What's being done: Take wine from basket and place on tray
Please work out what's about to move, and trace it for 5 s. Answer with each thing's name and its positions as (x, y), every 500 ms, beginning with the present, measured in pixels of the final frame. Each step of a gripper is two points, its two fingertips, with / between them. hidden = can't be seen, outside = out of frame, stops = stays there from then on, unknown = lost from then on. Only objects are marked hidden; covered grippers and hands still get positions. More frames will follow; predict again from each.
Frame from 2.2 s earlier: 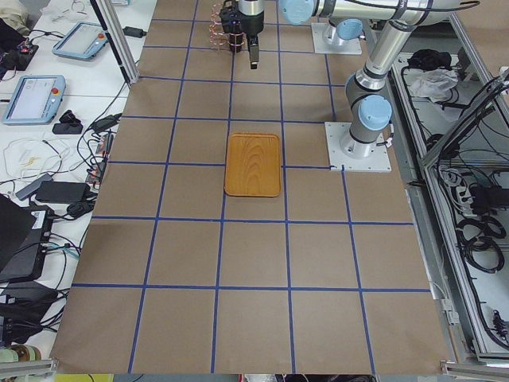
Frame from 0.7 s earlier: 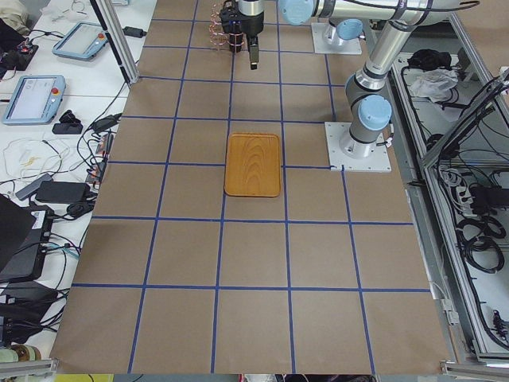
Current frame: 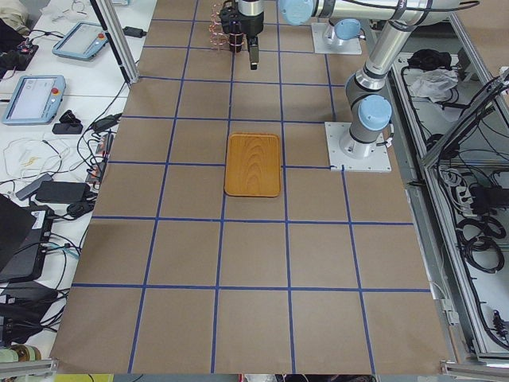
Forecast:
dark wine bottle: hidden hidden hidden hidden hidden hidden hidden hidden hidden (248, 46) (249, 57)
robot's right gripper: outside outside outside outside outside outside outside outside outside (248, 22)/(249, 18) (249, 36)/(251, 32)

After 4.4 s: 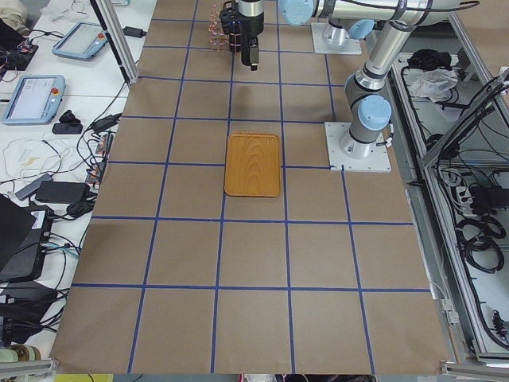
dark wine bottle: (247, 45) (249, 56) (251, 66) (251, 70) stops
robot's left gripper: (255, 70)/(252, 54) (253, 70)/(250, 55) (252, 71)/(249, 55) (252, 71)/(249, 55) (250, 74)/(247, 57) (247, 72)/(244, 55) (247, 54)/(247, 38) (248, 45)/(249, 31) (246, 51)/(249, 38) (244, 59)/(247, 46) (246, 60)/(249, 50)
robot's right gripper: (248, 18)/(249, 14) (249, 34)/(250, 30) (250, 46)/(252, 42) (250, 52)/(252, 47) (248, 53)/(251, 46) (239, 13)/(241, 2) outside outside outside stops

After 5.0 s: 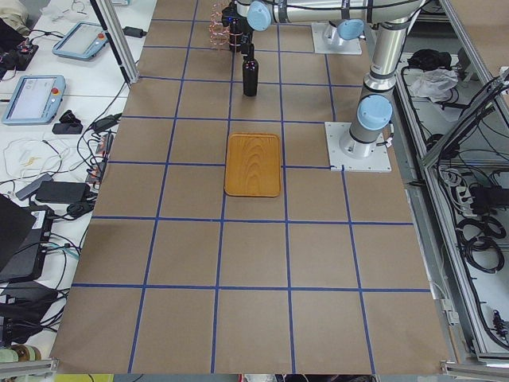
dark wine bottle: (251, 73) (250, 73) (249, 74) (245, 90) (240, 106) (242, 129) (247, 144) stops
robot's left gripper: (246, 60)/(249, 50) (248, 60)/(249, 54) (248, 57)/(249, 53) (244, 60)/(246, 55) (236, 82)/(238, 77) (239, 120)/(240, 114) (244, 133)/(244, 126) (243, 135)/(244, 125) (239, 123)/(238, 104) (233, 85)/(234, 69) (239, 63)/(242, 48)

